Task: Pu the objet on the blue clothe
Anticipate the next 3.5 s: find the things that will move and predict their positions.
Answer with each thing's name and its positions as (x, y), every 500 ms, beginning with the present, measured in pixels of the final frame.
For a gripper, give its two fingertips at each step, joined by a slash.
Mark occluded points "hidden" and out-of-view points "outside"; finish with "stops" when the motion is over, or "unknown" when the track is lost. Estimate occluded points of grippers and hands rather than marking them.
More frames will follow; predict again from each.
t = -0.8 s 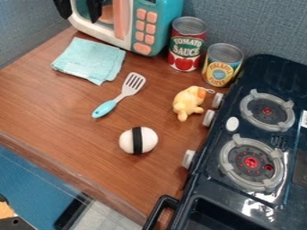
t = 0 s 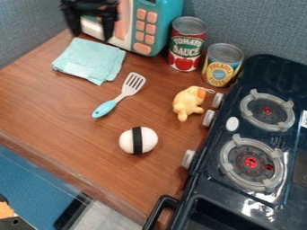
white toy sushi with black band: (138, 140) (138, 140) (137, 137) (133, 130) (129, 123) (92, 57) (83, 44) (82, 48)
black robot gripper: (77, 36)/(107, 40) (111, 85)/(138, 99) (130, 115)/(153, 134) (126, 117)/(146, 134) (123, 118)/(140, 134) (83, 57)/(103, 69) (74, 44)/(93, 55) (71, 48)/(94, 57)

